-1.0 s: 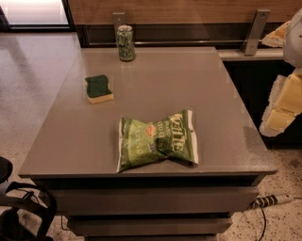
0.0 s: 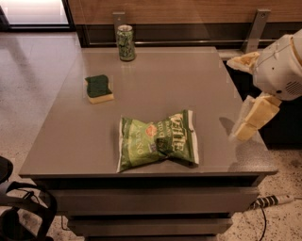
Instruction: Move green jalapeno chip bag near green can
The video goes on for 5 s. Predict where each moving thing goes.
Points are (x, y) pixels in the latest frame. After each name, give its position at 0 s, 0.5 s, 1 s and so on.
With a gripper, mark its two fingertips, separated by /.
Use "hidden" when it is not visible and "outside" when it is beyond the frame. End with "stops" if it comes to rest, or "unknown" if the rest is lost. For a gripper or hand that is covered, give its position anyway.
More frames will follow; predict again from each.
green jalapeno chip bag: (158, 141) (158, 141) (158, 141) (158, 141) (158, 141) (156, 139) (155, 137) (155, 133) (159, 123) (175, 90) (185, 58)
robot gripper: (227, 63)/(233, 138) (196, 71)/(201, 145) (176, 77)/(180, 151) (167, 88)/(167, 159) (157, 101)/(157, 164) (151, 115)/(150, 146) (151, 118)/(149, 140) (152, 115)/(149, 134) (155, 104)/(153, 123) (171, 71)/(168, 89) (182, 38)/(178, 56)

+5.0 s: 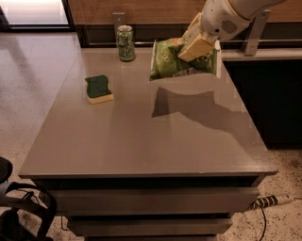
green jalapeno chip bag: (185, 58) (185, 26) (184, 14) (180, 17) (177, 21) (175, 20) (175, 26) (168, 34) (162, 40) (161, 42) (161, 43)
robot gripper: (182, 38)/(178, 56) (183, 9)/(179, 25) (181, 0)/(177, 14) (177, 3)/(173, 17) (173, 6)/(169, 21) (169, 8)/(165, 22) (168, 16)/(164, 29) (161, 23)/(157, 36) (156, 30)/(153, 41) (153, 32)/(152, 43) (146, 32)/(152, 44)

